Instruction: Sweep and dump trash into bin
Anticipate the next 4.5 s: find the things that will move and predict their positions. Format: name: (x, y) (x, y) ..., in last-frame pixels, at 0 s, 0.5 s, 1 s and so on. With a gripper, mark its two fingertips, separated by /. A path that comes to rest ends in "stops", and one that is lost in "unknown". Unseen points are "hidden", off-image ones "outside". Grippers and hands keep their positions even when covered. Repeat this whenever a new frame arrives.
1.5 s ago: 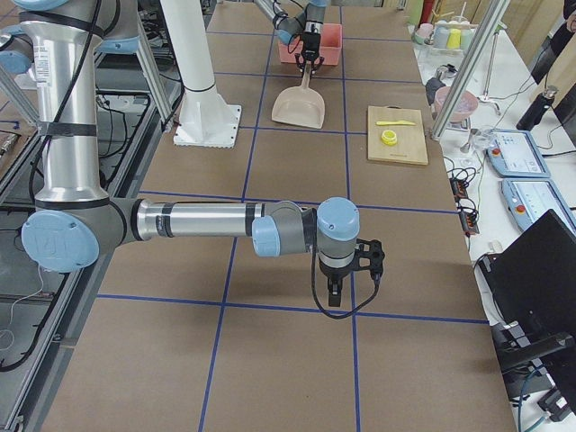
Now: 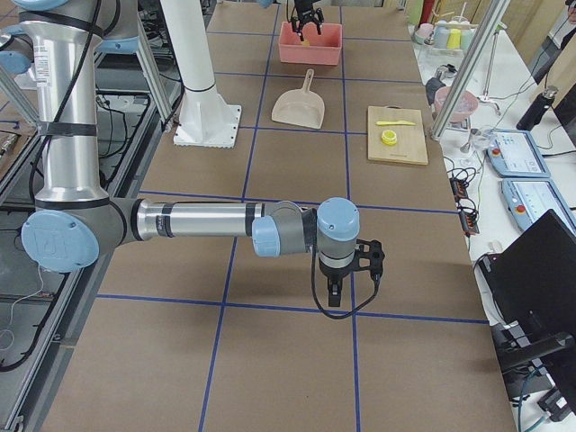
robot's left gripper: (318, 37)/(302, 43) (324, 12)/(314, 22) outside/(321, 8) outside/(312, 5) stops
robot's right gripper: (335, 269)/(334, 300) (335, 269)/(334, 301) (333, 270)/(332, 302) (332, 271)/(331, 302) (328, 272)/(327, 304) (330, 272)/(329, 304) (327, 276)/(326, 307) stops

